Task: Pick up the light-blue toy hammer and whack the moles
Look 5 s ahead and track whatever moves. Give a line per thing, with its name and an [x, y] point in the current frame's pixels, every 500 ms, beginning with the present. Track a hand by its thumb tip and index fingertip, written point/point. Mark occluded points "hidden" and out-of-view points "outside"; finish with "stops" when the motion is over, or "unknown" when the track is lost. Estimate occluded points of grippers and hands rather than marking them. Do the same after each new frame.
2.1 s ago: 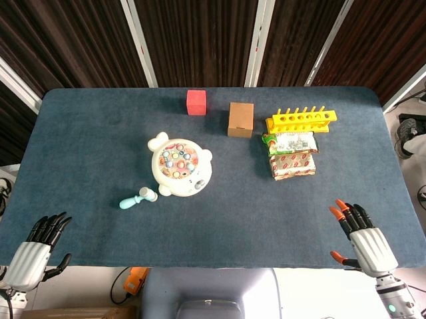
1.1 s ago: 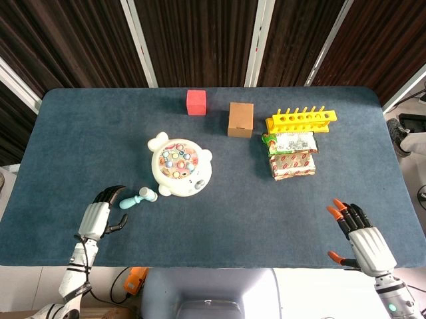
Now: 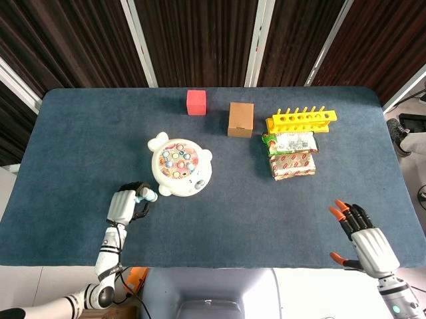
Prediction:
light-blue toy hammer: [139, 198] [139, 198] [139, 198] [139, 198] [139, 199] [138, 198] [135, 192] [139, 177] [152, 163] [158, 162] [158, 164]
left robot hand: [148, 203]/[149, 185] [144, 202]/[143, 187] [142, 202]/[141, 188] [142, 202]/[141, 189] [142, 202]/[141, 190] [141, 201]/[139, 189] [138, 195]/[135, 182] [141, 179]/[138, 166] [155, 165]/[152, 152] [161, 165]/[159, 153] [160, 167]/[157, 154]

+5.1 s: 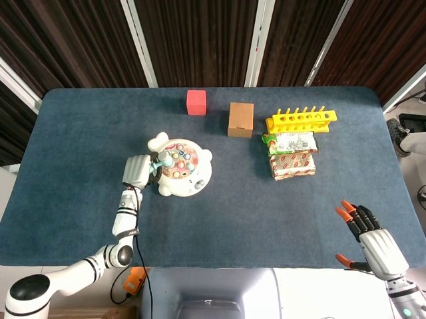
light-blue toy hammer: [158, 164] [164, 164] [168, 165] [161, 177] [149, 190] [141, 197] [140, 199] stops
left robot hand: [160, 167]/[157, 154] [167, 167]/[164, 154] [172, 169]/[169, 155] [164, 180]/[162, 167] [152, 193]/[152, 180] [144, 199]/[144, 187] [143, 202]/[143, 190] [141, 203]/[144, 188] [140, 204]/[145, 185] [138, 204]/[143, 182] [96, 222]/[97, 193]

